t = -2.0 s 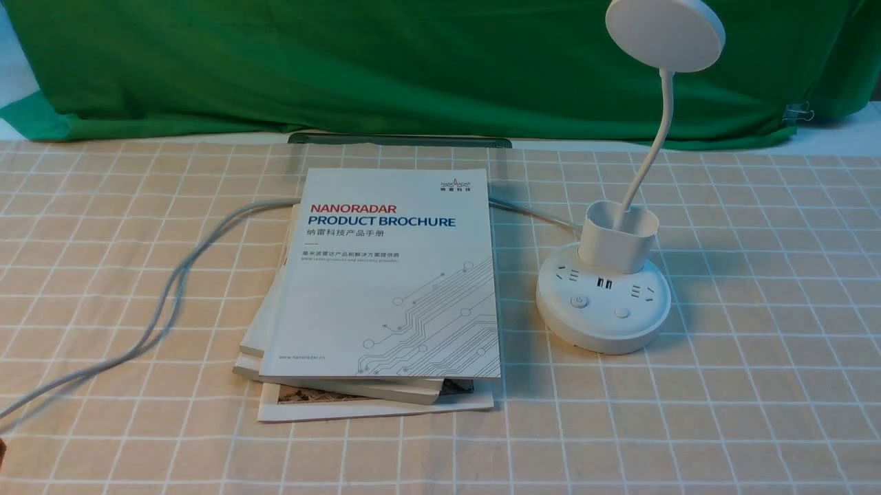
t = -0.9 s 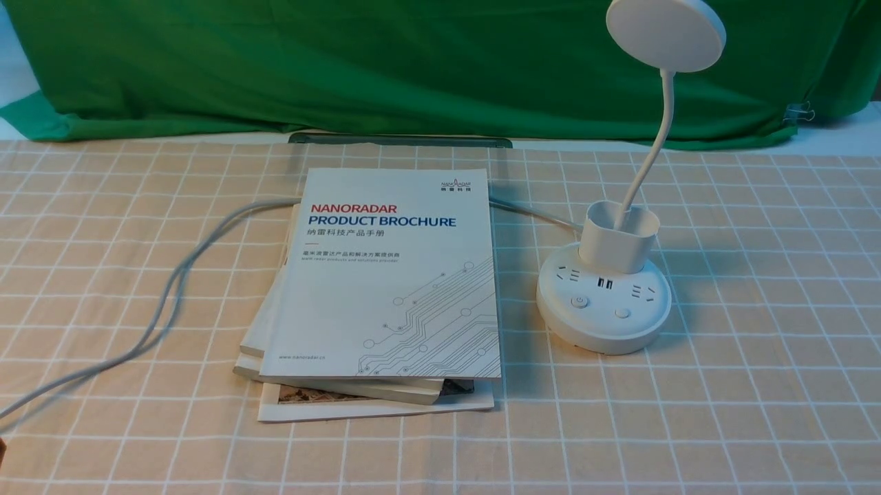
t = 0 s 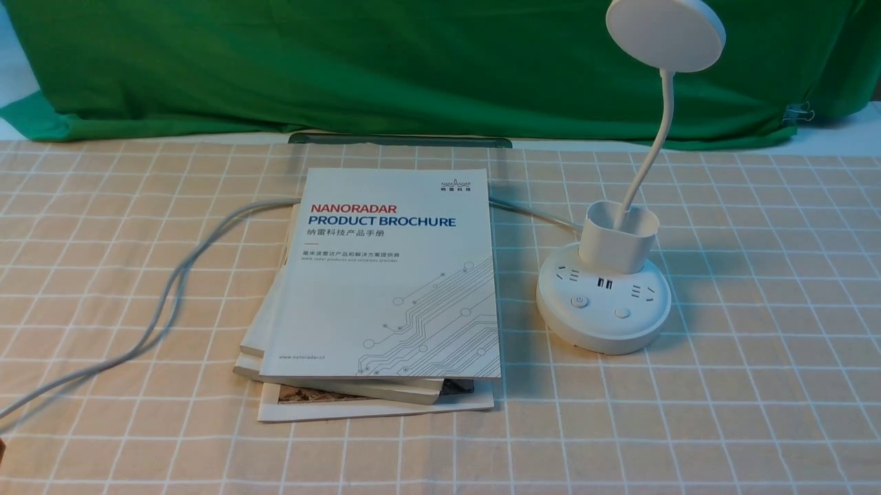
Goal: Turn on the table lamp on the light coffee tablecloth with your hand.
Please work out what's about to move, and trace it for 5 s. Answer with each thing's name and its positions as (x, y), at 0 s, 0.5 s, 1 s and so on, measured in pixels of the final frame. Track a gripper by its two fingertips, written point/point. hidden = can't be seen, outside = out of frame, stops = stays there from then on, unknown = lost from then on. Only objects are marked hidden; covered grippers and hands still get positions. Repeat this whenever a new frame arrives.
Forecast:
robot's right gripper: outside outside outside outside (659, 315)/(662, 313) (622, 305)/(625, 303) (628, 301)/(630, 299) (620, 298)/(622, 297) (613, 303)/(615, 301) (629, 293)/(631, 291) (631, 310)/(634, 309)

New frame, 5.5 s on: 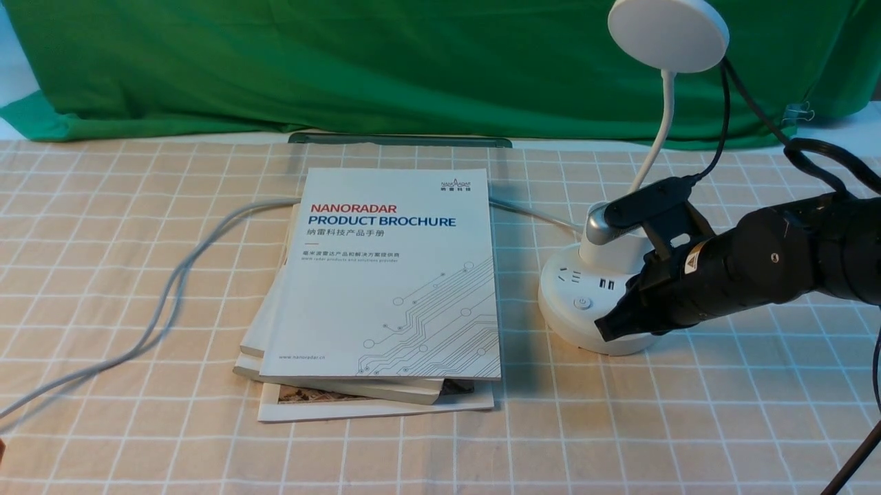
robot's right gripper: (627, 310)/(630, 309) (629, 303)/(631, 301) (627, 303)/(630, 302) (624, 302)/(626, 301) (721, 171)/(725, 169) outside outside outside outside stops

